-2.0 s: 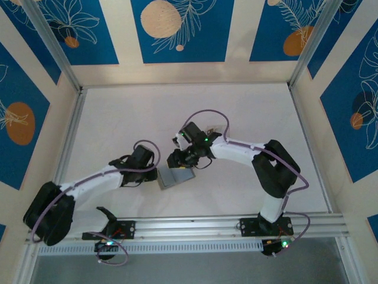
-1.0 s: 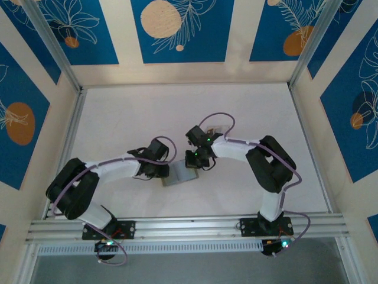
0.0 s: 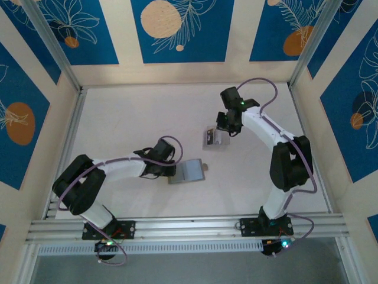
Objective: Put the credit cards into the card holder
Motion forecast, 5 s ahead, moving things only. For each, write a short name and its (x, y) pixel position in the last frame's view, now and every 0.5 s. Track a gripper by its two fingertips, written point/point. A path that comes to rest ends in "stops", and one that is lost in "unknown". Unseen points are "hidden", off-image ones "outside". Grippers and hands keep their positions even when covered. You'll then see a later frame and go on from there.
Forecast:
robot's left gripper: (171, 171)/(173, 171) (176, 168)/(178, 169) stops
robot's right gripper: (220, 128)/(225, 129) (220, 131)/(224, 131) (216, 133)/(219, 134) (217, 134)/(220, 135) (216, 140)/(219, 140) (216, 142)/(219, 142) (215, 142)/(218, 142) (217, 141)/(220, 142) (220, 133)/(223, 134) (219, 135)/(220, 135) (214, 133)/(215, 134)

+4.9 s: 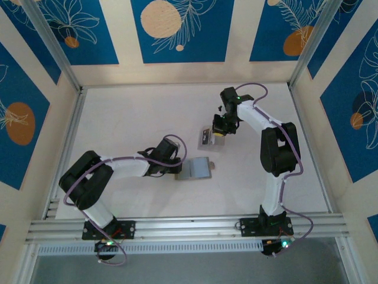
robot's right gripper: (215, 134)/(216, 134) (214, 133)/(214, 133) (217, 129)/(218, 129) (219, 131)/(219, 131) (224, 130)/(224, 130) (218, 132)/(221, 132) (215, 132)/(216, 132) (216, 133)/(218, 133) (215, 134)/(217, 134) (212, 133)/(214, 134) (212, 133)/(214, 133)

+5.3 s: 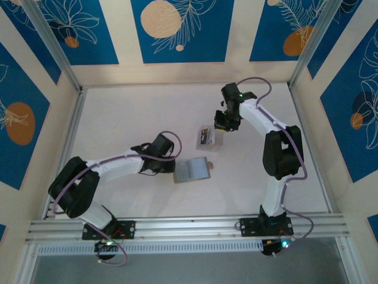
white patterned credit card: (211, 137) (212, 137) (213, 137) (213, 137) (213, 137) (213, 137) (214, 137) (216, 138) (217, 138) stops
robot's left gripper: (171, 167)/(173, 167) (192, 141)/(193, 141) (211, 137)/(211, 137) (215, 135)/(215, 135) (215, 137)/(215, 137) (214, 136)/(214, 137) (215, 137)/(215, 137) (218, 137)/(218, 137) (220, 137)/(220, 137) (224, 136)/(224, 136) (225, 136)/(226, 136)
robot's right gripper: (217, 129)/(219, 129) (221, 131)/(221, 132) (222, 134)/(223, 134) (223, 133)/(224, 134) (231, 131)/(231, 132) (230, 132)/(231, 133) (230, 135)/(230, 135) (229, 135)/(229, 135) (229, 135)/(230, 136) (228, 134)/(230, 135) (228, 132)/(230, 133)

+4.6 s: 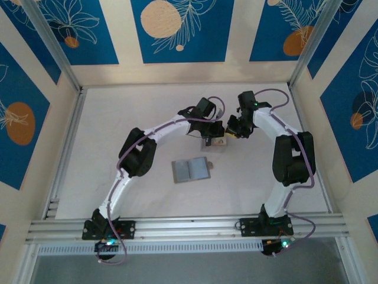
robot's left gripper: (224, 136)/(224, 136) (225, 136)/(226, 136) (222, 136)/(223, 135) (221, 135)/(222, 135) (221, 135)/(222, 135) (220, 136)/(221, 135) (214, 134)/(215, 134) (209, 137)/(211, 137) (211, 137)/(213, 136) stops
robot's right gripper: (228, 133)/(230, 134) (228, 131)/(231, 133) (228, 131)/(231, 132) (224, 131)/(228, 133) (222, 131)/(225, 133) (222, 129)/(226, 132) (220, 130)/(224, 132) (218, 131)/(223, 132) (217, 131)/(223, 132) (217, 131)/(221, 132) (216, 129)/(219, 130)

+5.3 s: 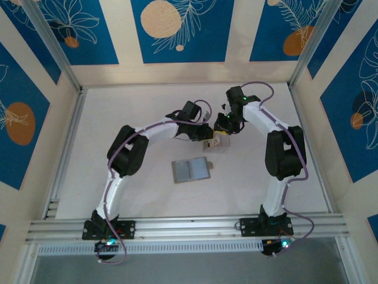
clear plastic card tray: (216, 140) (216, 140) (216, 140) (216, 140) (216, 140) (216, 140) (218, 140) (220, 140) (223, 140) (227, 140) (227, 140)
black and gold credit card: (210, 140) (210, 140) (210, 140) hidden hidden hidden hidden hidden hidden (223, 140) hidden
robot's left gripper: (212, 139)/(214, 138) (212, 139)/(214, 138) (212, 139)/(214, 138) (213, 138)/(214, 138) (203, 134)/(206, 133) (198, 132)/(206, 131) (194, 138)/(202, 137) (193, 139)/(201, 138) (193, 139)/(201, 138) (193, 139)/(201, 138) (184, 140)/(191, 139)
robot's right gripper: (216, 131)/(220, 132) (216, 134)/(218, 134) (217, 134)/(221, 135) (217, 137)/(220, 138) (212, 135)/(218, 136) (212, 138)/(217, 138) (211, 139)/(216, 139) (216, 139)/(219, 139) (219, 138)/(221, 137) (219, 136)/(220, 136) (219, 129)/(220, 129)

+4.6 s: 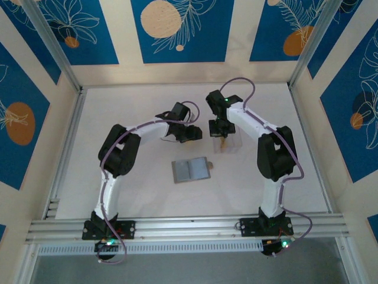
white patterned credit card: (221, 135) (211, 142) (200, 149) (190, 156) (191, 156) (193, 156) (193, 157) (193, 158) (192, 161) (192, 165) (191, 168)
robot's left gripper: (193, 139)/(200, 138) (182, 144)/(189, 143) (173, 164)/(178, 164) (172, 170)/(176, 171) stops
robot's right gripper: (220, 136)/(220, 135) (217, 129)/(218, 129) (195, 148)/(195, 149) (193, 154)/(193, 155) (197, 159)/(197, 159) (198, 153)/(198, 153) (195, 156)/(196, 156) (196, 157)/(196, 157) (195, 159)/(196, 159) (197, 164)/(197, 164) (196, 170)/(196, 170)

